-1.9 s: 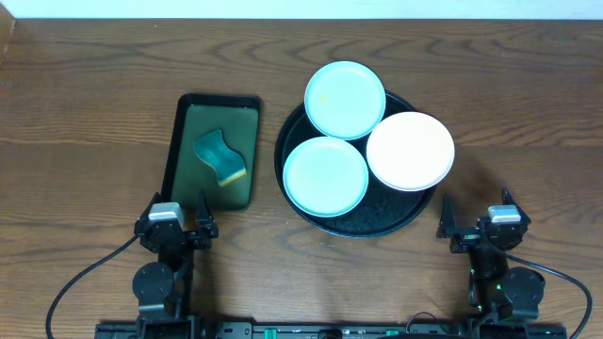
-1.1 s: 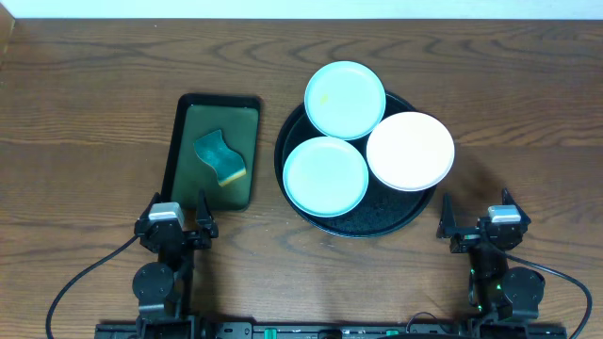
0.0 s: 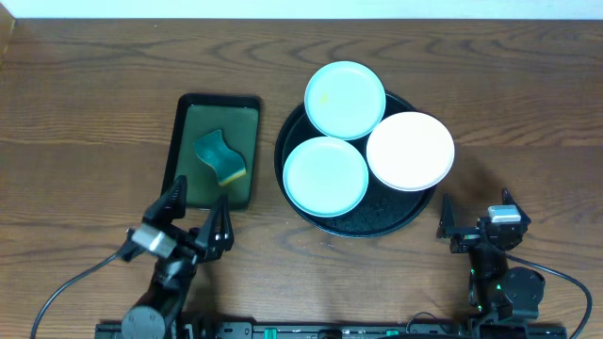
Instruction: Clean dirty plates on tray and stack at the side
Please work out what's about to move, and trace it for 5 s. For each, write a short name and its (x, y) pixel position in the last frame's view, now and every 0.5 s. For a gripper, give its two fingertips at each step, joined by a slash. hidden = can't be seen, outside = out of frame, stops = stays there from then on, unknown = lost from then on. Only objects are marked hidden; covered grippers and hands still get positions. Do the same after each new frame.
green and yellow sponge: (220, 157) (220, 157) (220, 157) (220, 157) (220, 157) (221, 158) (217, 155) (213, 152) (222, 149) (250, 144) (277, 139)
robot's left gripper: (182, 177)/(221, 194) (162, 144)/(204, 141) (161, 150)/(197, 120) (187, 168)/(217, 142) (207, 169)/(238, 149) (219, 160)/(225, 156) (199, 116)/(202, 114) (204, 141)/(207, 139) (184, 117)/(188, 115) (205, 170)/(207, 169) (232, 109)/(235, 107)

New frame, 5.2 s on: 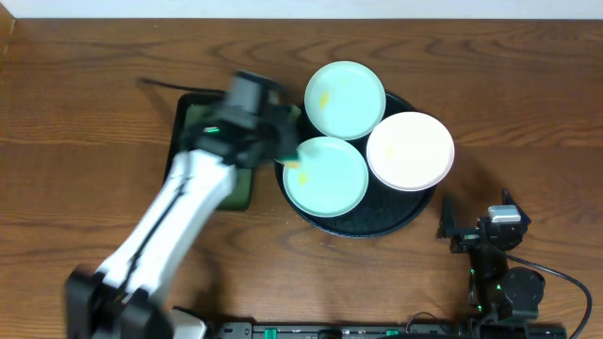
green and yellow sponge: (288, 137) (332, 173) (334, 178) stops
robot's left gripper: (287, 137)/(290, 136) (333, 175)/(338, 175) (322, 174)/(346, 172) (222, 140)/(260, 125) (204, 154)/(242, 137) (203, 160)/(241, 143) (203, 160)/(241, 144) (204, 160)/(242, 143) (204, 160)/(242, 143) (208, 161)/(245, 145) (235, 157)/(271, 147)
robot's right gripper: (447, 194)/(500, 190) (447, 194)/(500, 190) (447, 194)/(500, 190) (447, 194)/(500, 190) (442, 222)/(500, 187) (462, 187)/(523, 167) (409, 145)/(441, 142) (362, 157)/(398, 165) (351, 171)/(379, 178) (363, 187)/(376, 189) (361, 188)/(370, 190)

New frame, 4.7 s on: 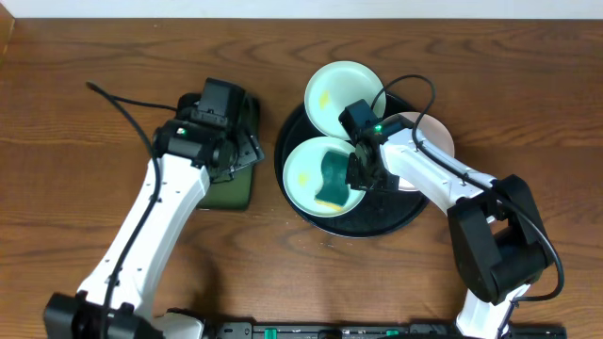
green and yellow sponge: (334, 179) (334, 179) (334, 179) (334, 180) (335, 180) (335, 180) (329, 177) (319, 167) (323, 161) (323, 164) (313, 160)
robot's left gripper: (214, 162)/(250, 147) (238, 157)/(274, 149) (281, 162)/(307, 161) (313, 176)/(338, 177) (318, 176)/(343, 178) (329, 182)/(344, 184) (325, 179)/(329, 179) (304, 165)/(307, 165) (322, 162)/(325, 162) (304, 168)/(307, 167) (282, 160)/(285, 160)

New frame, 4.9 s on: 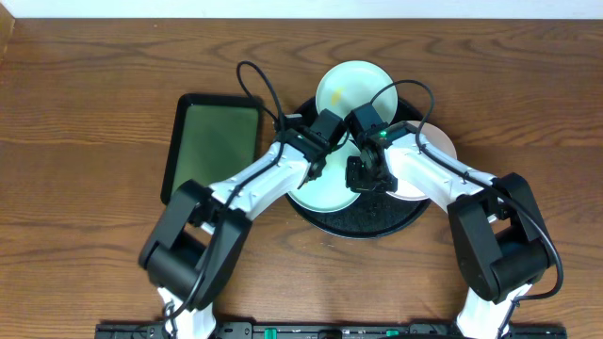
green and yellow sponge: (311, 160) (323, 160) (318, 169) (318, 173) (318, 173) (318, 173) (310, 169) (316, 154) (322, 170) (300, 161) (260, 144)
mint green plate: (356, 98) (356, 98) (356, 98) (356, 98) (356, 98) (356, 98) (356, 98) (358, 99) (358, 99) (354, 99) (336, 102)
pale pink plate: (414, 160) (414, 160) (414, 160) (414, 160) (414, 160) (414, 160) (414, 160) (413, 162) (413, 162) (411, 159) (406, 146)
robot's left gripper: (285, 163)/(288, 163) (312, 160)/(315, 159) (306, 179)/(331, 175) (297, 165)/(325, 163) (302, 168)/(329, 171) (308, 168)/(321, 169) (298, 167)/(300, 167) (304, 150)/(307, 150) (319, 168)/(322, 168) (284, 156)/(286, 156) (248, 133)/(250, 132)
robot's right gripper: (358, 187)/(366, 188) (358, 187)/(366, 188) (358, 187)/(366, 188) (358, 187)/(366, 188) (358, 187)/(367, 188) (358, 187)/(367, 188) (358, 187)/(366, 188) (358, 187)/(366, 188) (358, 187)/(366, 188) (361, 185)/(361, 185) (362, 166)/(362, 166)

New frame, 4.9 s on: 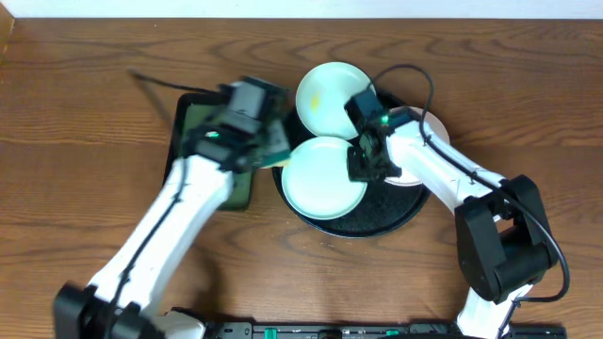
green and yellow sponge: (272, 141) (213, 153) (200, 153) stops
mint green plate: (324, 178) (334, 140) (355, 114) (357, 112) (374, 105) (466, 86) (481, 102) (490, 112) stops
robot's left gripper: (264, 133)/(266, 132) (205, 144)/(207, 142) (189, 145)/(192, 144) stops
robot's right gripper: (364, 176)/(364, 176) (367, 123)/(367, 123) (362, 91)/(362, 91) (356, 96)/(356, 96) (412, 85)/(412, 85) (529, 92)/(529, 92) (520, 108)/(543, 124) (470, 53)/(496, 62) (361, 90)/(386, 83) (368, 88)/(372, 86) (366, 91)/(366, 91)

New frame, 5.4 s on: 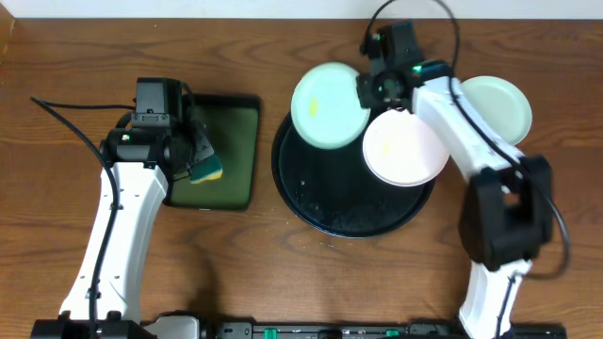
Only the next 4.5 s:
green and yellow sponge: (201, 155) (201, 153) (201, 149) (203, 146) (213, 140) (218, 150) (215, 138) (271, 149) (293, 152) (329, 164)
mint green plate: (331, 105) (324, 145) (325, 174) (321, 175) (320, 175) (320, 175) (320, 175) (325, 173) stops
pale pink plate: (406, 146) (406, 146) (406, 146) (406, 146) (406, 146) (406, 146) (406, 145) (410, 137) stops
robot's left gripper: (191, 148)/(194, 147) (191, 146)/(194, 145) (191, 141)/(194, 139) (191, 139)/(194, 138) (207, 131)/(209, 130) (210, 146)/(212, 145) (209, 132)/(212, 131) (269, 142)/(272, 142) (291, 145)/(293, 145) (328, 159)/(330, 159)
robot's right gripper: (366, 87)/(366, 87) (360, 133)/(360, 133) (365, 160)/(365, 160) (357, 172)/(360, 171) (356, 172)/(360, 172) (356, 172)/(360, 172) (358, 170)/(358, 170) (364, 170)/(372, 169) (366, 171)/(366, 171) (366, 170)/(366, 170)

